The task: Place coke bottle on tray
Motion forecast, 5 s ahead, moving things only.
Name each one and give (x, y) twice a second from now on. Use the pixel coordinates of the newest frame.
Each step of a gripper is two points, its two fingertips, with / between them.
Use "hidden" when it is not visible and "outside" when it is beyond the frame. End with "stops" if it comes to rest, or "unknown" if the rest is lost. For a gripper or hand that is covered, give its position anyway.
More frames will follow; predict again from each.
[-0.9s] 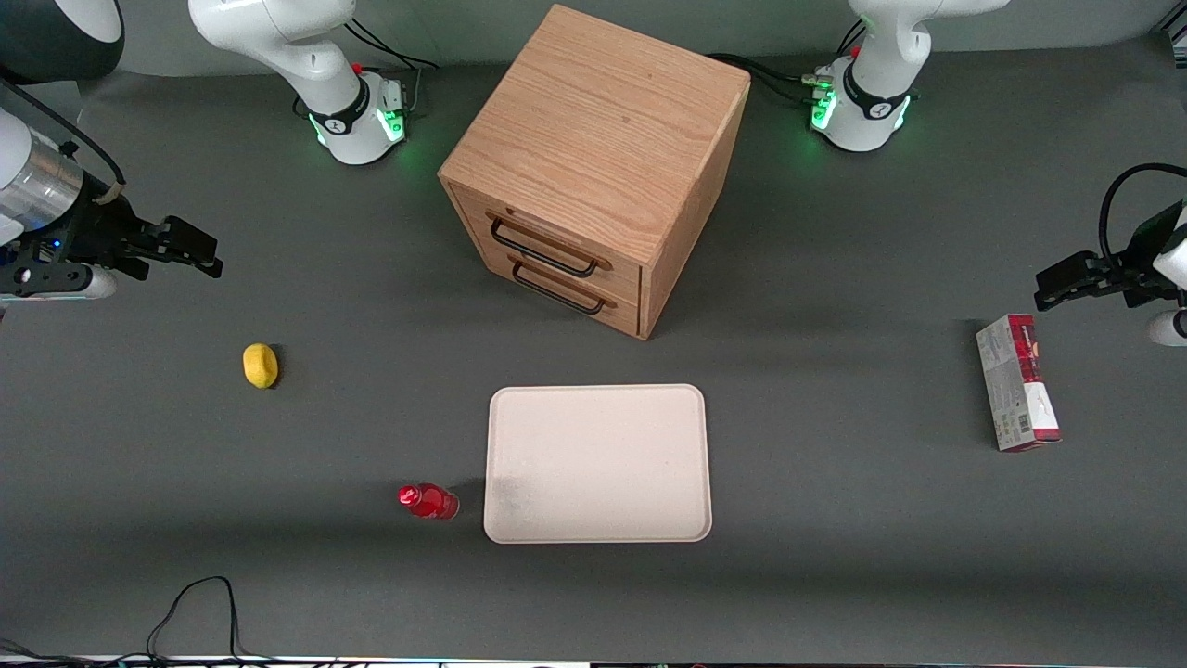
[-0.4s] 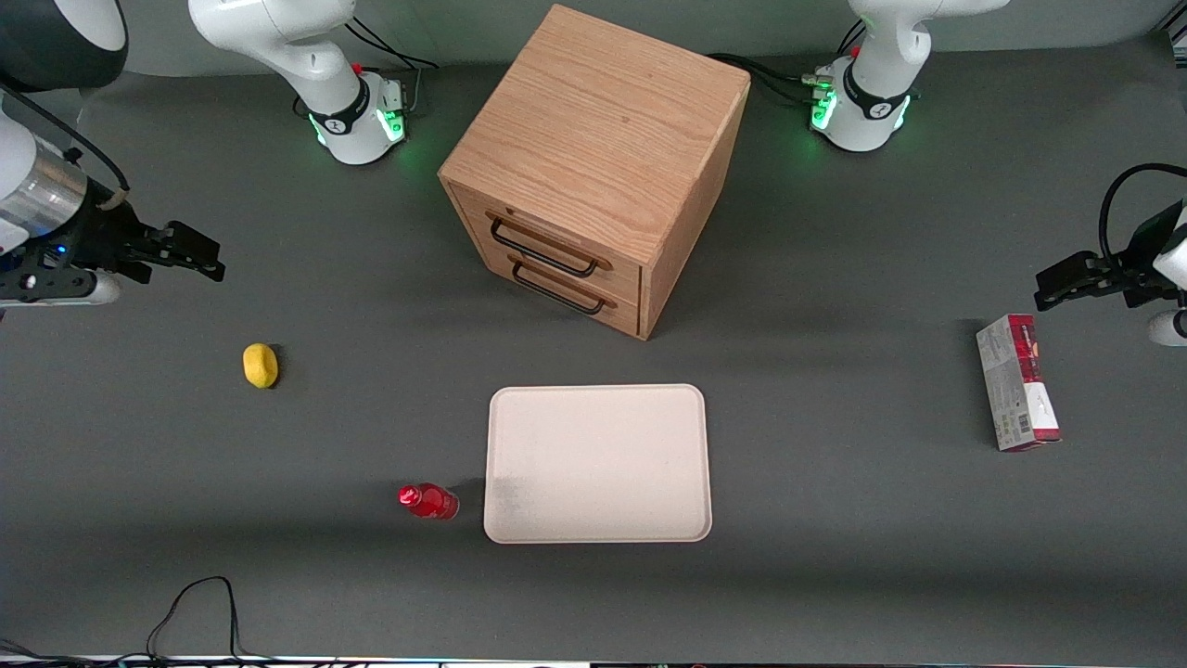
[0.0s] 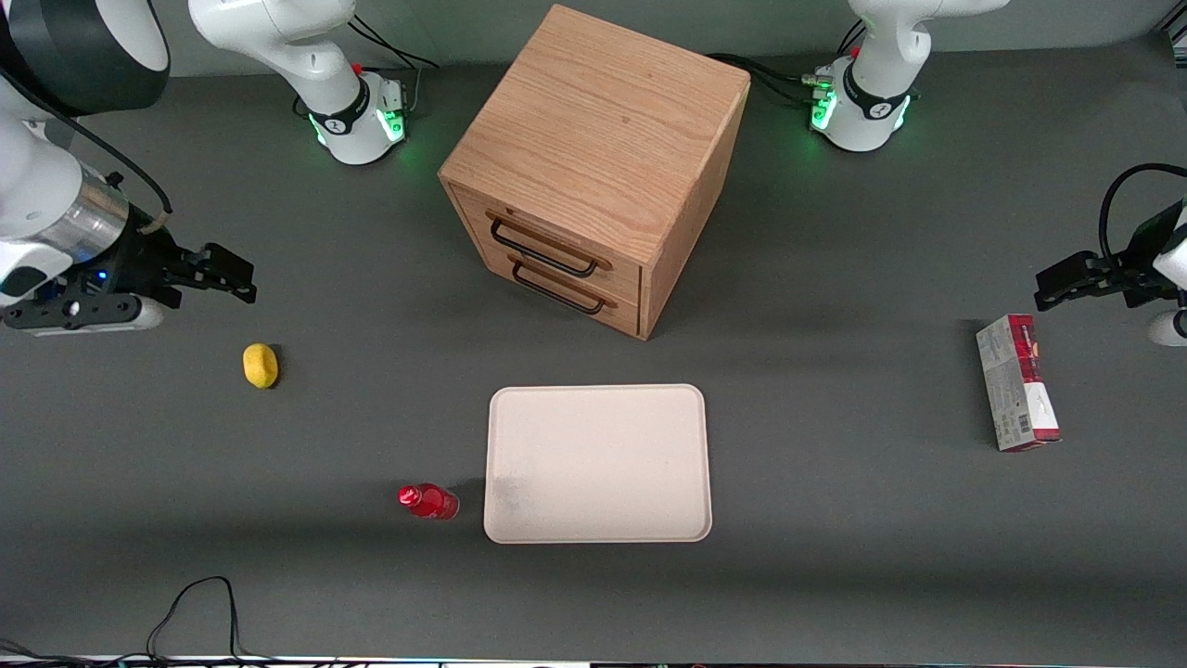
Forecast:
red coke bottle: (428, 501) (428, 501) (428, 501) (428, 501) (428, 501) (428, 501) (419, 503) (395, 492) (430, 463) (458, 458) (484, 496)
gripper: (183, 302)/(252, 297) (226, 370)/(297, 362) (303, 454)/(370, 446) (349, 491)/(411, 482) (377, 506)/(435, 498) (400, 501)/(435, 496) (408, 499)/(428, 497) (335, 481)/(358, 480) (363, 445)/(386, 448) (427, 441)/(449, 443) (465, 490)/(486, 492)

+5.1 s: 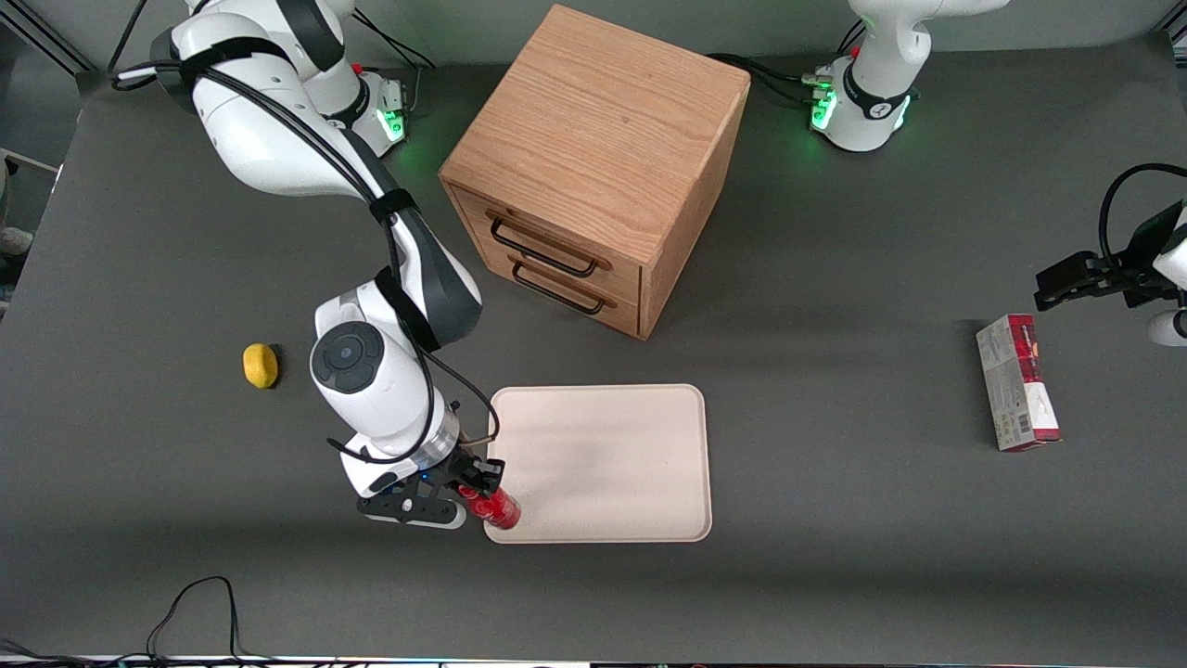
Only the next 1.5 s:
gripper: (468, 492)/(488, 494) (478, 489)/(498, 491) (465, 485)/(510, 490) (436, 486)/(493, 492)

